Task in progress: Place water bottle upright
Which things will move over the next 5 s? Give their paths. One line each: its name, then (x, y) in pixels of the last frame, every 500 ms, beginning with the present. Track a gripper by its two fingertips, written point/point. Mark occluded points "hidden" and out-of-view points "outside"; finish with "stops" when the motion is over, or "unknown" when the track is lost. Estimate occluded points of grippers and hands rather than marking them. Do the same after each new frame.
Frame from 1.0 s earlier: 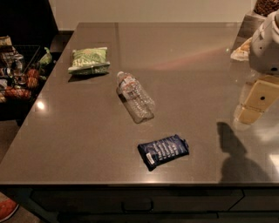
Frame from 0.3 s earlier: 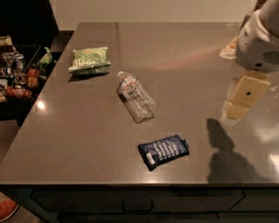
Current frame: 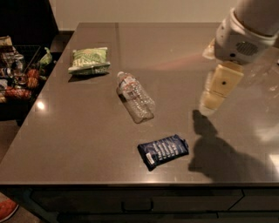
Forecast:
clear plastic water bottle: (136, 95) (136, 95) (136, 95) (136, 95) (136, 95) (136, 95) (137, 93) (139, 88) (141, 79) (148, 68) (153, 61)
robot gripper: (205, 113)/(204, 55) (174, 100)/(184, 55) (143, 95)/(162, 60) (126, 97)/(152, 66) (120, 100)/(150, 72) (118, 101)/(151, 77) (120, 99)/(144, 81) (125, 93)/(139, 81) (130, 84)/(140, 73) (137, 74)/(145, 62) (142, 68)/(148, 54)

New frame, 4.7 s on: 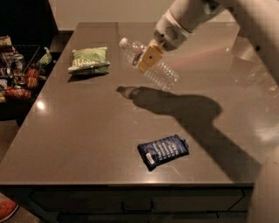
clear plastic water bottle: (150, 64) (154, 60) (156, 57) (157, 56) (159, 55) (160, 58) (160, 61) (161, 63) (162, 66) (162, 68) (163, 71)
robot gripper: (139, 71)/(147, 59) (144, 66)/(149, 52) (146, 64)/(151, 49) (147, 62)/(153, 47) (148, 61)/(155, 45) (149, 63)/(157, 48) (150, 64)/(158, 50) (150, 66)/(159, 51) (151, 68)/(160, 53) (151, 70)/(161, 55) (152, 72)/(162, 57)

